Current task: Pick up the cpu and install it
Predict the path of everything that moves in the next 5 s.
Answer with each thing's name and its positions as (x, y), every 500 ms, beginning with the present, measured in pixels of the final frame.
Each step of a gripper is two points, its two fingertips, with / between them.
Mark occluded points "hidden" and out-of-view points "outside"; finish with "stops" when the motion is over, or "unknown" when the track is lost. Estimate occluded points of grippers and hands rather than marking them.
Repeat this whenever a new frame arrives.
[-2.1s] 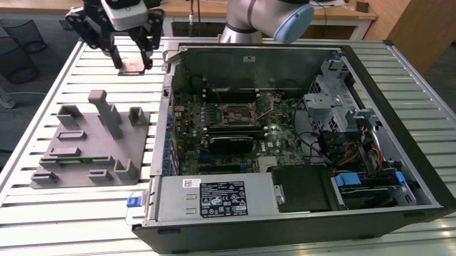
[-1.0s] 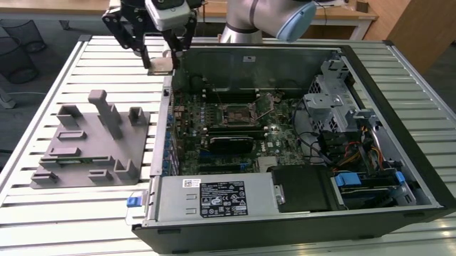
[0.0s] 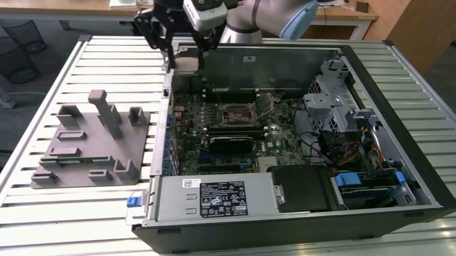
silver CPU chip: (187, 66) (199, 66) (210, 66) (220, 66) (231, 66) (240, 66) (246, 66) stops
gripper: (200, 71)/(176, 71) (212, 71)/(188, 71) (223, 71)/(200, 71) (232, 71)/(209, 71) (243, 71)/(220, 71) (252, 72)/(229, 71) (256, 72)/(234, 72) stops

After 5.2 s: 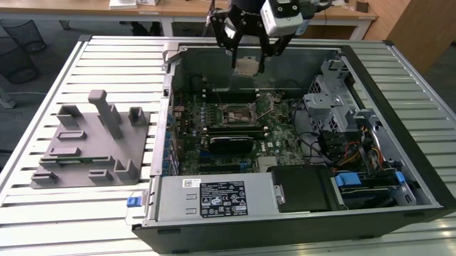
silver CPU chip: (247, 68) (246, 68) (246, 69) (246, 69) (246, 70) (245, 71) (245, 72) (245, 73) stops
gripper: (258, 75)/(235, 71) (258, 76)/(236, 71) (258, 77)/(236, 71) (257, 78)/(237, 71) (257, 80)/(238, 71) (257, 81)/(238, 72) (256, 82)/(239, 72) (256, 84)/(240, 72) (255, 85)/(240, 73) stops

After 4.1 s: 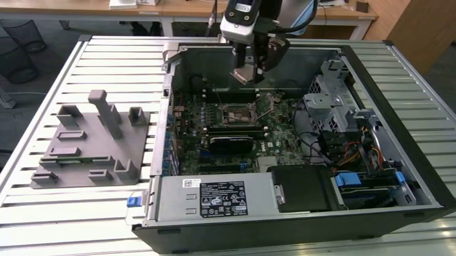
silver CPU chip: (245, 75) (245, 76) (245, 77) (245, 78) (245, 79) (245, 79) (245, 80) (244, 80) (244, 81) (243, 83) (242, 85)
gripper: (255, 85)/(241, 73) (254, 86)/(241, 74) (254, 88)/(242, 74) (253, 89)/(243, 76) (252, 91)/(244, 77) (251, 93)/(245, 78) (250, 94)/(245, 79) (248, 92)/(245, 78) (247, 90)/(243, 77) (246, 93)/(243, 79) (246, 96)/(242, 82)

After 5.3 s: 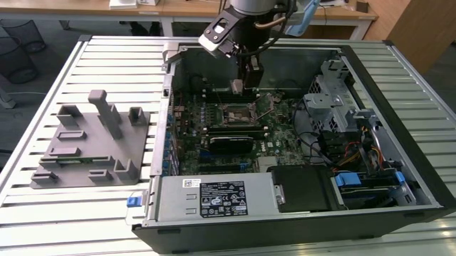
silver CPU chip: (242, 86) (242, 87) (242, 88) (242, 89) (241, 90) (241, 91) (241, 92) (240, 94) (240, 95) stops
gripper: (246, 98)/(242, 84) (245, 100)/(242, 86) (245, 100)/(242, 86) (245, 101)/(241, 87) (245, 102)/(241, 88) (245, 103)/(241, 89) (245, 104)/(241, 91) (244, 105)/(240, 92) (244, 107)/(240, 93) stops

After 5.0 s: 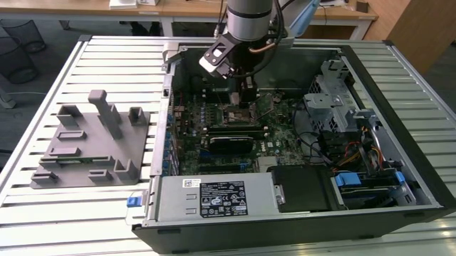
silver CPU chip: (239, 98) (239, 100) (239, 102) (239, 104) (238, 105) (238, 106) (238, 108) (238, 109) stops
gripper: (242, 110)/(239, 97) (242, 112)/(239, 99) (242, 114)/(239, 101) (241, 116)/(239, 103) (241, 117)/(239, 104) (241, 118)/(238, 106) (241, 120)/(238, 107) (240, 121)/(238, 108) stops

